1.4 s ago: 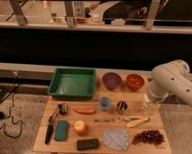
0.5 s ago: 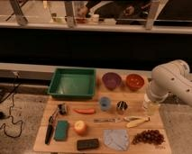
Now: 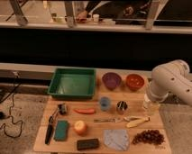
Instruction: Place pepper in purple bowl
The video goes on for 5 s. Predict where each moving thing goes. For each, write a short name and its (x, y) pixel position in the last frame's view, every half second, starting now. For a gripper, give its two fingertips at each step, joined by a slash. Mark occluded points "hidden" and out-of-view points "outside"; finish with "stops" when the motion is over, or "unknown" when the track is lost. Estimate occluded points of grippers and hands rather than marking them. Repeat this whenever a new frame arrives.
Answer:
robot's right gripper: (150, 113)/(144, 91) (150, 113)/(144, 91) (150, 113)/(144, 91) (150, 113)/(144, 91) (147, 116)/(141, 93) (138, 121)/(130, 97) (129, 124)/(119, 100) (118, 125)/(109, 101) (118, 125)/(109, 102) (105, 125)/(97, 103) (100, 123)/(93, 101)

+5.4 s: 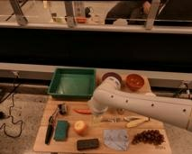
robot's right gripper: (94, 125)/(88, 103) (93, 126)/(87, 104) (91, 127)/(85, 105) (86, 124)/(80, 103) (85, 119)/(79, 100) (85, 118)/(80, 99) (85, 118)/(80, 99) (85, 118)/(80, 99) (85, 118)/(80, 99) (85, 118)/(80, 99) (85, 116)/(80, 98)

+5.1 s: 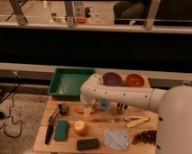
red chili pepper: (84, 111) (85, 111) (85, 111) (85, 110) (84, 108) (84, 105) (82, 101) (80, 92) (85, 83) (89, 82) (90, 81)
robot's right gripper: (85, 116)/(80, 98) (87, 115)/(83, 97) (88, 115)/(84, 98) (87, 110)/(86, 104) (86, 107)/(86, 106) (87, 104)/(87, 103) (86, 99)/(86, 98) (84, 90)/(83, 89) (91, 81)/(91, 80) (94, 80)/(94, 79) (94, 80)/(94, 78)

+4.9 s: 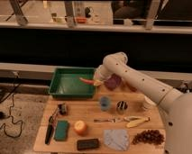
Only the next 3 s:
red chili pepper: (89, 81) (91, 77) (97, 76) (100, 75) (102, 75) (105, 75) (107, 75)
robot's right gripper: (94, 80)/(94, 79) (94, 75)/(94, 74) (102, 75)/(102, 74) (104, 75)/(104, 74) (107, 73)/(108, 72) (109, 74)/(110, 73) (110, 74)/(110, 72)

